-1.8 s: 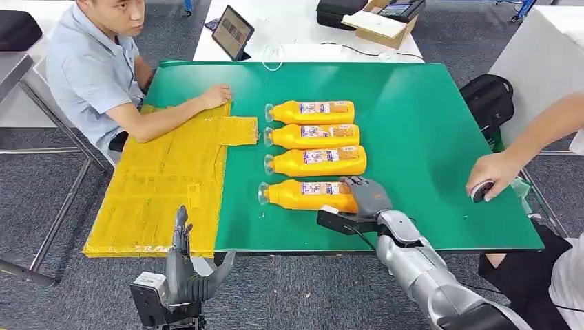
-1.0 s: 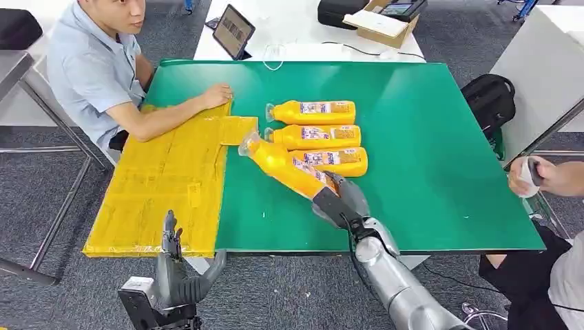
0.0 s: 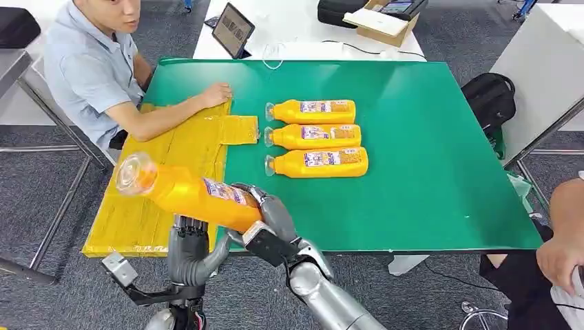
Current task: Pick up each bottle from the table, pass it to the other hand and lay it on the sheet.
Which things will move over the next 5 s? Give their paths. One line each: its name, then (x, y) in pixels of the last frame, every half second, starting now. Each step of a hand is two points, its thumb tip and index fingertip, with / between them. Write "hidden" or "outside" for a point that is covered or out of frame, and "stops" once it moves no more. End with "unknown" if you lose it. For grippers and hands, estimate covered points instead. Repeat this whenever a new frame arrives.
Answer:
orange detergent bottle: (194, 196) (186, 210) (190, 214) (190, 210) (197, 184) (201, 164) (192, 173) (182, 191) (188, 193) stops
left robot hand: (228, 235)/(185, 201) (204, 228)/(165, 171) (212, 229)/(189, 181) (212, 223)/(184, 181) (217, 198)/(179, 162) (221, 177)/(193, 144) (219, 182)/(213, 151) (214, 199)/(208, 172) (217, 211)/(220, 169) (219, 184)/(208, 131) (186, 170)/(140, 116)
right robot hand: (230, 233)/(234, 185) (214, 246)/(217, 199) (217, 248)/(217, 201) (217, 243)/(216, 195) (235, 232)/(245, 175) (246, 230)/(267, 162) (243, 253)/(266, 182) (245, 276)/(268, 211) (249, 267)/(278, 203) (258, 259)/(282, 197) (304, 222)/(316, 169)
human hand on the left: (226, 86)/(232, 94) (225, 85)/(232, 93) (225, 85)/(232, 93) (225, 85)/(232, 93) (225, 85)/(232, 93) (225, 85)/(232, 93) (225, 85)/(232, 93) (225, 85)/(232, 93) (225, 85)/(232, 93) (220, 73)/(226, 79) (272, 146)/(270, 158)
human hand on the right: (579, 273)/(570, 293) (582, 269)/(577, 290) (582, 266)/(577, 286) (570, 248)/(538, 259) (558, 218)/(522, 226) (559, 194)/(530, 204) (573, 188)/(548, 202) (572, 189)/(544, 203) (567, 182)/(539, 190) (557, 156)/(533, 154) (510, 149)/(487, 140)
human hand with red bracelet: outside outside outside outside outside (508, 255)/(479, 264) (480, 250)/(450, 260) (503, 235)/(469, 246) (543, 229)/(521, 247) outside outside

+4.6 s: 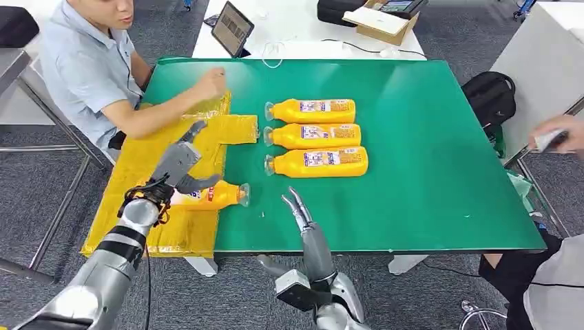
orange detergent bottle: (190, 193) (190, 193) (190, 193) (188, 177) (183, 112) (188, 101) stops
orange detergent bottle: (318, 162) (325, 170) (335, 191) (335, 190) (333, 188) (333, 188) (286, 200) (249, 208) (230, 215) (220, 221) (209, 219)
left robot hand: (220, 177)/(204, 122) (177, 168)/(124, 114) (158, 190)/(71, 143) (160, 195)/(70, 150) (164, 201)/(78, 155) (162, 202)/(76, 158) (186, 223)/(124, 172) (210, 240)/(164, 183) (223, 247)/(188, 188) (230, 251)/(206, 191) (229, 244)/(208, 190)
right robot hand: (260, 257)/(283, 196) (315, 213)/(324, 162) (336, 208)/(346, 163) (335, 209)/(345, 168) (333, 202)/(347, 167) (339, 202)/(349, 173) (298, 227)/(305, 186) (260, 245)/(270, 195) (243, 252)/(251, 201) (236, 255)/(239, 206) (230, 254)/(234, 202)
human hand on the left: (219, 70)/(224, 76) (286, 165)/(281, 179) (281, 180)/(277, 196) (225, 157)/(227, 170) (208, 109)/(203, 121) (215, 126)/(221, 136) (218, 119)/(225, 116) (220, 115)/(228, 108) (220, 115)/(228, 109) (221, 116)/(228, 111) (222, 116)/(228, 114)
human hand on the right: (555, 149)/(531, 146) (498, 149)/(476, 139) (496, 167)/(472, 157) (486, 172)/(468, 161) (496, 174)/(477, 163) (546, 179)/(516, 173) (565, 193)/(545, 209) (577, 230)/(565, 256) (581, 256)/(573, 281) (582, 264)/(576, 285) (582, 261)/(571, 280)

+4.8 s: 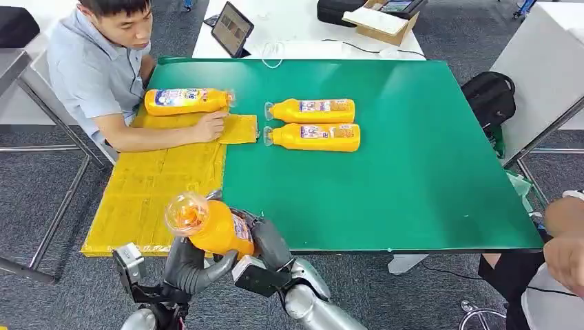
orange detergent bottle: (214, 225) (202, 209) (191, 192) (190, 169) (184, 164) (180, 176) (178, 185) (177, 187) (177, 187) (177, 187) (175, 151)
orange detergent bottle: (314, 137) (314, 137) (314, 137) (314, 137) (314, 137) (314, 137) (314, 137) (315, 137) (319, 156) (324, 186) (324, 187)
left robot hand: (234, 253)/(217, 192) (221, 231)/(195, 186) (209, 209)/(172, 179) (200, 190)/(178, 151) (202, 177)/(194, 145) (194, 191)/(195, 158) (205, 192)/(201, 148) (203, 170)/(180, 117) (181, 172)/(135, 122) (159, 195)/(89, 153) (164, 196)/(95, 151)
right robot hand: (233, 257)/(232, 209) (226, 248)/(237, 193) (219, 240)/(242, 176) (250, 226)/(266, 161) (271, 233)/(286, 168) (282, 237)/(297, 178) (286, 238)/(302, 182) (287, 239)/(304, 180) (304, 225)/(323, 170) (332, 200)/(351, 156) (334, 200)/(352, 162)
human hand on the left: (222, 117)/(228, 112) (221, 116)/(227, 116) (221, 115)/(226, 120) (221, 115)/(225, 121) (222, 116)/(227, 123) (223, 117)/(227, 123) (222, 114)/(227, 121) (256, 123)/(256, 134) (272, 140)/(272, 153) (259, 155)/(266, 168) (202, 137)/(204, 158)
human hand on the right: (583, 269)/(578, 288) (579, 250)/(561, 269) (576, 232)/(544, 250) (569, 203)/(540, 215) (565, 187)/(538, 196) (560, 187)/(534, 194) (558, 179)/(531, 185) (531, 153)/(509, 147) (500, 149)/(480, 136) (478, 164)/(456, 152) (466, 170)/(449, 159)
human hand with red bracelet: outside outside outside (570, 278)/(542, 285) (530, 258)/(496, 267) (547, 235)/(506, 247) outside outside outside outside outside

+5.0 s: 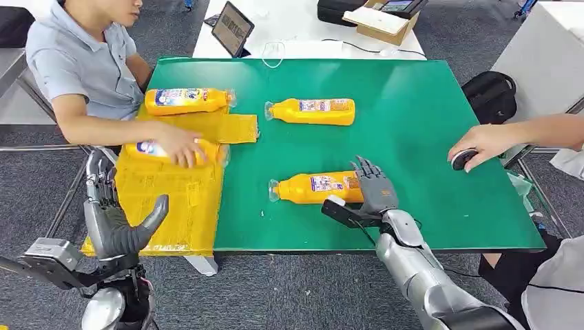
orange detergent bottle: (175, 151) (182, 123) stops
orange detergent bottle: (324, 187) (324, 187) (318, 185) (317, 176) (317, 166) (244, 199) (207, 214) (207, 210) (196, 205) (169, 198) (162, 185)
left robot hand: (164, 196)/(95, 151) (175, 192)/(110, 142) (180, 185)/(117, 133) (193, 214)/(136, 163) (206, 244)/(155, 192) (231, 249)/(192, 188) (240, 243)/(206, 185) (237, 234)/(201, 189) (224, 225)/(186, 191) (199, 214)/(153, 188) (186, 199)/(145, 170)
right robot hand: (334, 200)/(352, 162) (338, 195)/(352, 164) (339, 196)/(348, 167) (331, 200)/(346, 168) (322, 203)/(345, 168) (274, 235)/(279, 188) (246, 250)/(241, 196) (238, 250)/(231, 192) (243, 244)/(238, 187) (268, 231)/(269, 180) (310, 205)/(322, 163)
human hand on the left: (202, 137)/(204, 158) (197, 163)/(201, 172) (206, 156)/(212, 161) (207, 155)/(212, 161) (207, 155)/(213, 161) (208, 155)/(213, 161) (208, 155)/(214, 162) (208, 156)/(214, 162) (191, 152)/(196, 159) (149, 142)/(152, 151) (107, 101)/(110, 109)
human hand on the right: (466, 170)/(449, 159) (459, 178)/(442, 170) (487, 163)/(464, 159) (523, 187)/(501, 195) (559, 210)/(537, 232) (574, 251)/(550, 269) (579, 269)/(557, 287) (581, 270)/(565, 291) (566, 256)/(552, 275) (528, 220)/(509, 229) (517, 201)/(495, 206)

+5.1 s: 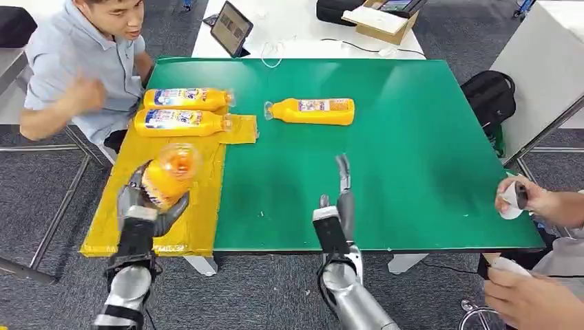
orange detergent bottle: (166, 181) (193, 189) (204, 190) (204, 190) (206, 191) (206, 192) (184, 176) (174, 153) stops
orange detergent bottle: (312, 112) (312, 112) (312, 112) (312, 112) (324, 144) (323, 183) (321, 198) (321, 198) (320, 198) (324, 192) (329, 184)
left robot hand: (187, 195)/(151, 162) (207, 204)/(198, 172) (214, 209)/(217, 170) (217, 215)/(222, 167) (218, 196)/(203, 135) (211, 185)/(183, 119) (193, 192)/(142, 129) (184, 205)/(123, 143) (189, 211)/(128, 150) (195, 211)/(140, 148) (201, 209)/(152, 145)
right robot hand: (324, 196)/(339, 158) (299, 199)/(305, 160) (289, 201)/(291, 163) (288, 202)/(291, 164) (285, 207)/(288, 168) (285, 209)/(288, 170) (280, 217)/(292, 166) (301, 211)/(318, 162) (309, 213)/(329, 165) (314, 207)/(333, 165) (318, 199)/(337, 163)
human hand on the left: (99, 84)/(103, 90) (83, 53)/(93, 64) (163, 76)/(169, 88) (264, 100)/(260, 114) (289, 148)/(285, 164) (279, 173)/(274, 196) (228, 168)/(224, 187) (152, 142)/(161, 159) (122, 151)/(123, 160) (124, 145)/(125, 152) (132, 133)/(135, 139)
human hand on the right: (524, 202)/(501, 208) (527, 204)/(504, 209) (526, 207)/(503, 212) (525, 209)/(500, 214) (525, 209)/(500, 214) (522, 175)/(499, 167) (514, 157)/(493, 140) (496, 159)/(476, 143) (491, 160)/(473, 145) (490, 164)/(473, 150) (488, 169)/(473, 154)
human hand with red bracelet: (524, 271)/(491, 272) (507, 264)/(475, 267) (546, 255)/(500, 257) (574, 255)/(546, 262) (582, 272)/(568, 281) outside outside outside outside outside outside

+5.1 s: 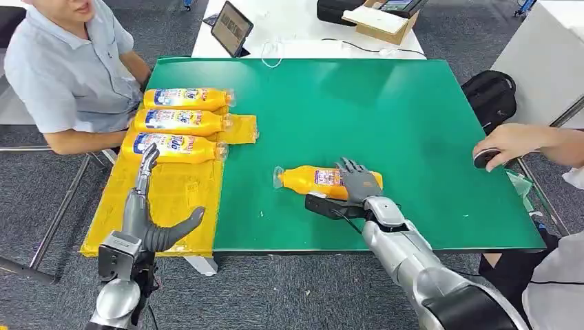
orange detergent bottle: (330, 182) (330, 182) (331, 183) (281, 183) (240, 173) (198, 171) (168, 191) (159, 192) (161, 192) (163, 183) (153, 156)
left robot hand: (202, 209)/(154, 145) (202, 210)/(156, 146) (203, 217)/(160, 153) (192, 218)/(138, 162) (215, 225)/(169, 172) (230, 226)/(190, 173) (215, 210)/(174, 147) (203, 207)/(166, 144) (201, 208)/(172, 163) (202, 199)/(168, 157) (184, 168)/(135, 142)
right robot hand: (319, 197)/(338, 163) (324, 197)/(336, 167) (328, 198)/(338, 170) (296, 214)/(299, 175) (258, 206)/(261, 160) (226, 206)/(222, 154) (211, 229)/(194, 171) (196, 232)/(185, 171) (195, 233)/(183, 168) (192, 232)/(185, 163) (186, 227)/(178, 160)
human hand on the left: (133, 130)/(137, 137) (136, 113)/(140, 119) (135, 132)/(139, 138) (130, 132)/(133, 139) (132, 118)/(136, 124) (133, 107)/(138, 112) (133, 109)/(137, 115) (132, 117)/(137, 124) (131, 131)/(136, 137) (131, 131)/(136, 138) outside
human hand on the right: (488, 170)/(474, 155) (487, 167)/(474, 153) (521, 179)/(497, 178) (535, 171)/(510, 194) (561, 226)/(547, 249) (582, 272)/(576, 296) (583, 279)/(578, 302) (582, 270)/(575, 293) (579, 249)/(563, 276) (575, 240)/(551, 264) (569, 230)/(541, 255)

